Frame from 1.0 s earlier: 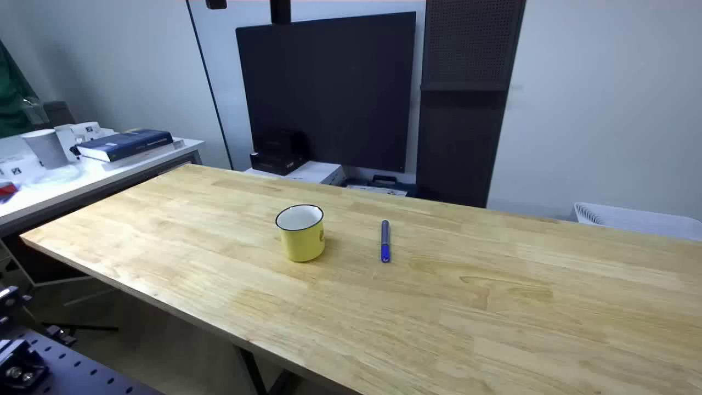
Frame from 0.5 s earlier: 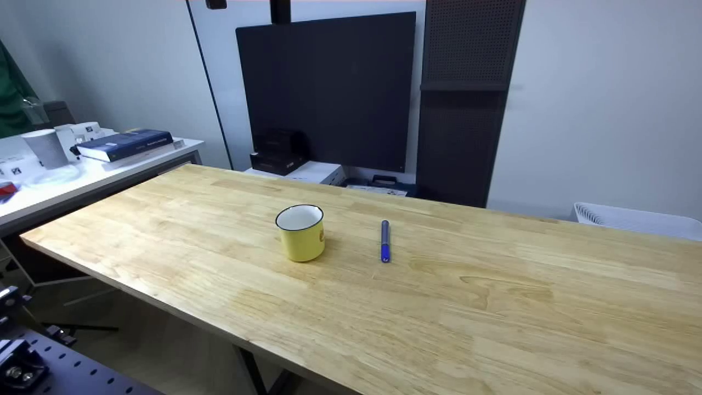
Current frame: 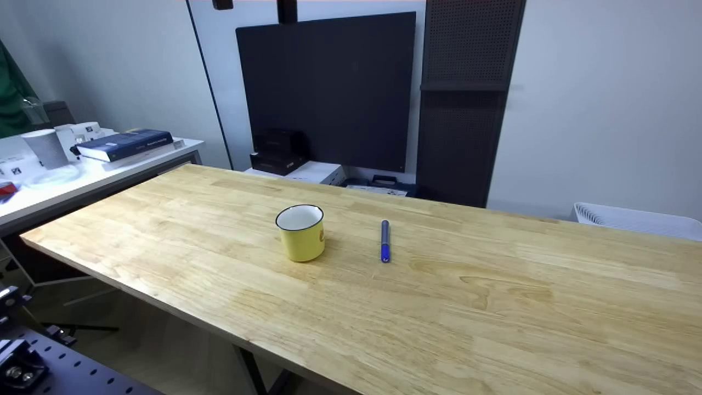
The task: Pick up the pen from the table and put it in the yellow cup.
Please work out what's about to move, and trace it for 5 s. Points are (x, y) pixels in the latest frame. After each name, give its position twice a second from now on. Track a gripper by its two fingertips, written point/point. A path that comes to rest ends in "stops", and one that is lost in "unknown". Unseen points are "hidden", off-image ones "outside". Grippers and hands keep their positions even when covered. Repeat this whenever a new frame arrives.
blue and gray pen: (385, 241) (385, 241) (385, 241) (385, 241) (385, 241) (385, 241) (385, 241) (385, 241) (386, 241) (388, 240) (388, 227)
black robot gripper: (224, 8)/(287, 22) (338, 82)/(413, 84) (386, 153)/(459, 151) (378, 156)/(447, 153) (346, 197)/(400, 198) (351, 208)/(402, 209) (360, 224)/(405, 224) (370, 239)/(407, 239) (378, 247)/(406, 247) (382, 244)/(399, 244) (383, 231)/(394, 231)

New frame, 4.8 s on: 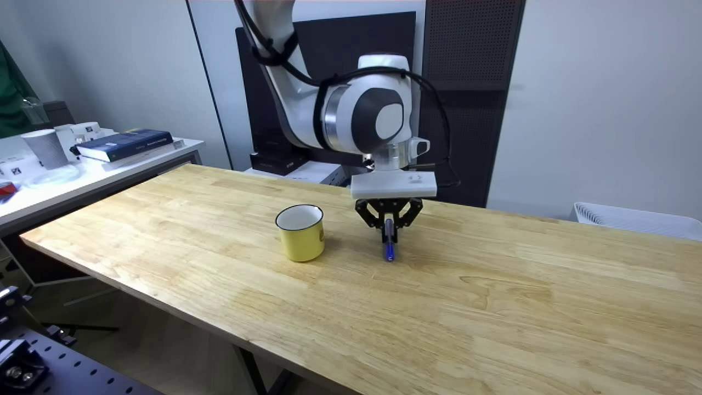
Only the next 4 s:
blue and gray pen: (389, 239) (383, 208) (335, 155) (302, 141) (297, 164) (294, 188) (294, 206) (296, 217) (298, 228)
black robot gripper: (384, 242)/(395, 242) (377, 211)/(390, 211) (329, 157)/(342, 157) (296, 138)/(310, 140) (291, 160)/(305, 163) (288, 184)/(301, 188) (284, 195)/(304, 201) (280, 195)/(312, 203) (275, 194)/(320, 206)

